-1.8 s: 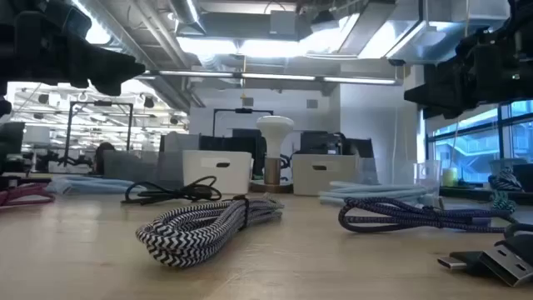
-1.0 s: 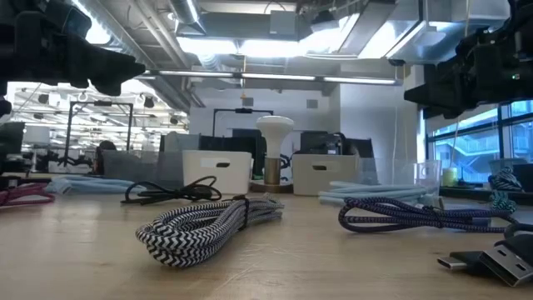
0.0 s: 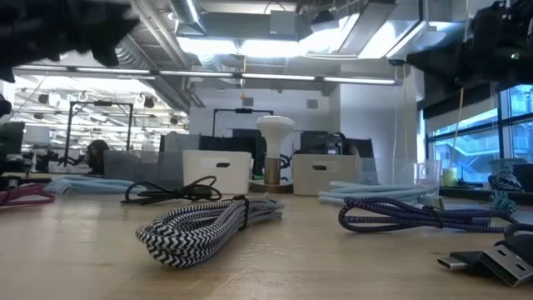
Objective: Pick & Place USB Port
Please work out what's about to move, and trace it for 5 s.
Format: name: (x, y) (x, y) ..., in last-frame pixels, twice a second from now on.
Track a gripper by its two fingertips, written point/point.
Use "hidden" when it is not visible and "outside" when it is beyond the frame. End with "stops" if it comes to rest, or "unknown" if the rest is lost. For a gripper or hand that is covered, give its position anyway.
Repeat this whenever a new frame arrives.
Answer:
light blue coiled cable: (376, 195) (376, 195) (376, 195) (376, 195) (376, 195) (376, 195) (375, 191) (361, 151) (332, 65) (312, 11) (306, 7)
robot's left gripper: (138, 15)/(130, 3) outside (138, 13)/(133, 1) (145, 41)/(145, 33) (146, 47)/(146, 39) (147, 48)/(146, 40) (147, 49)/(146, 41) (147, 49)/(146, 41) (148, 49)/(147, 38) (170, 29)/(166, 15) (254, 2)/outside
robot's right gripper: (407, 54)/(407, 56) (400, 25)/(400, 27) (384, 66)/(385, 67) (377, 108)/(376, 110) (374, 143)/(372, 145) (370, 168)/(365, 172) (369, 205)/(365, 203) (361, 141)/(361, 142) (325, 16)/(325, 18) outside outside

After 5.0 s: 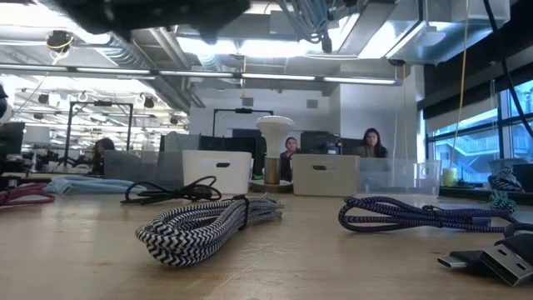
light blue coiled cable: (306, 7) (309, 6) (306, 5) (306, 4) (299, 5) (292, 6) (272, 20) (245, 46) (223, 85) (219, 116) (216, 147)
robot's left gripper: (254, 2)/outside outside outside (281, 2)/outside outside outside outside (253, 50)/(253, 50) (224, 77)/(224, 77) (227, 121)/(227, 120) (222, 135)/(222, 134)
robot's right gripper: outside outside outside outside outside outside outside outside/(354, 1) (364, 10)/(367, 20) (359, 1)/(362, 12) (359, 1)/(362, 12)

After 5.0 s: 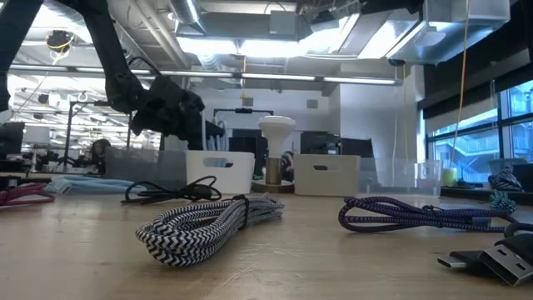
light blue coiled cable: (216, 147) (212, 143) (210, 141) (227, 152) (234, 163) stops
thin black cable: (172, 192) (172, 192) (172, 192) (172, 192) (172, 192) (172, 192) (172, 192) (174, 192) (192, 173) (240, 89) (260, 51)
robot's left gripper: (222, 135)/(222, 134) (219, 140)/(216, 127) (215, 126)/(211, 112) (214, 138)/(214, 128) (210, 107)/(207, 94) (169, 108)/(167, 90) (171, 146)/(171, 133) (168, 192)/(170, 182) (194, 193)/(194, 192) (259, 62)/(258, 60) outside
robot's right gripper: (359, 1)/(362, 12) (359, 1)/(362, 13) (363, 8)/(366, 19) (363, 8)/(366, 18) (363, 9)/(366, 19) (365, 12)/(368, 23) (365, 12)/(367, 23) (365, 12)/(367, 23) (365, 12)/(367, 23) (364, 10)/(366, 22) outside/(338, 7)

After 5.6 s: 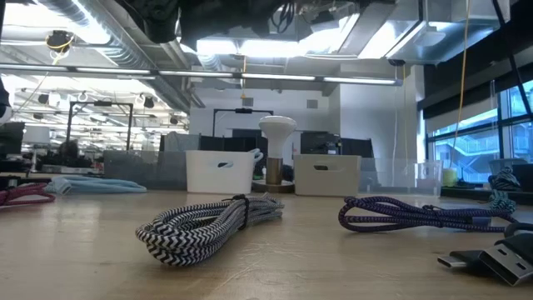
thin black cable: (284, 6) (292, 6) (300, 7) (337, 14) (332, 63) (321, 127) (327, 161) (327, 169) hidden hidden hidden
robot's left gripper: outside outside outside (291, 16)/(289, 5) (290, 18)/(288, 7) (290, 22)/(288, 11) (290, 22)/(288, 10) (290, 22)/(288, 10) (290, 22)/(288, 10) (289, 24)/(287, 13) (289, 28)/(287, 16)
robot's right gripper: outside outside/(286, 4) (284, 4)/(285, 5) (334, 24)/(335, 25) (329, 79)/(330, 79) (321, 136)/(321, 136) (325, 171)/(325, 171) (322, 174)/(328, 177) (326, 132)/(334, 136) (395, 46)/(400, 58) (445, 32)/(439, 45)

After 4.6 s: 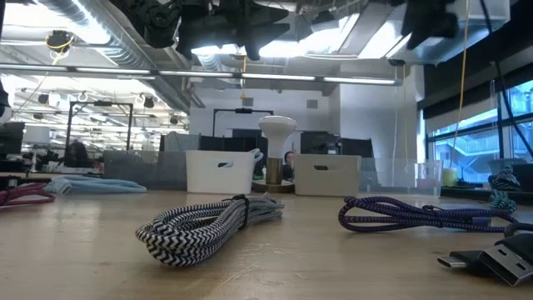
teal braided cable: (502, 203) (502, 203) (502, 203) (502, 205) (501, 203) (488, 176) (441, 112) (408, 125) (389, 148) (393, 174) (397, 186)
robot's right gripper: (406, 35)/(411, 48) (472, 61)/(459, 69) outside/(524, 155) (524, 176)/(494, 173) (529, 220)/(500, 211) (491, 172)/(490, 171) (423, 102)/(423, 102) (370, 107)/(370, 107) (379, 144)/(379, 144) (378, 171)/(378, 171) (385, 182)/(384, 182)

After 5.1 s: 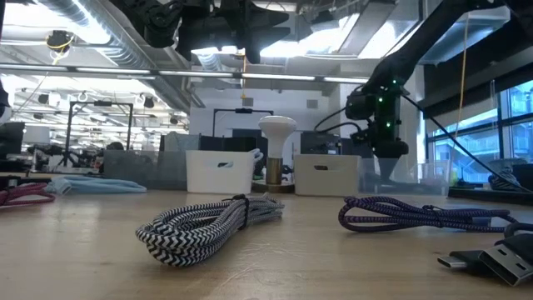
white coiled cable: hidden hidden hidden hidden hidden hidden hidden hidden hidden (17, 38) (27, 27)
robot's left gripper: (289, 29)/(287, 16) (289, 28)/(287, 16) (289, 28)/(287, 16) (289, 27)/(287, 15) (269, 5)/outside (158, 63)/(157, 51) (29, 129)/(16, 111) outside outside outside (109, 34)/(109, 34)
robot's right gripper: (384, 181)/(384, 180) (392, 167)/(391, 166) (383, 66)/(382, 73) (399, 19)/(392, 33) outside/(390, 14) (391, 9)/(383, 23) (382, 10)/(374, 23) outside/(365, 11) outside/(358, 4) outside/(355, 6) (363, 2)/(356, 13)

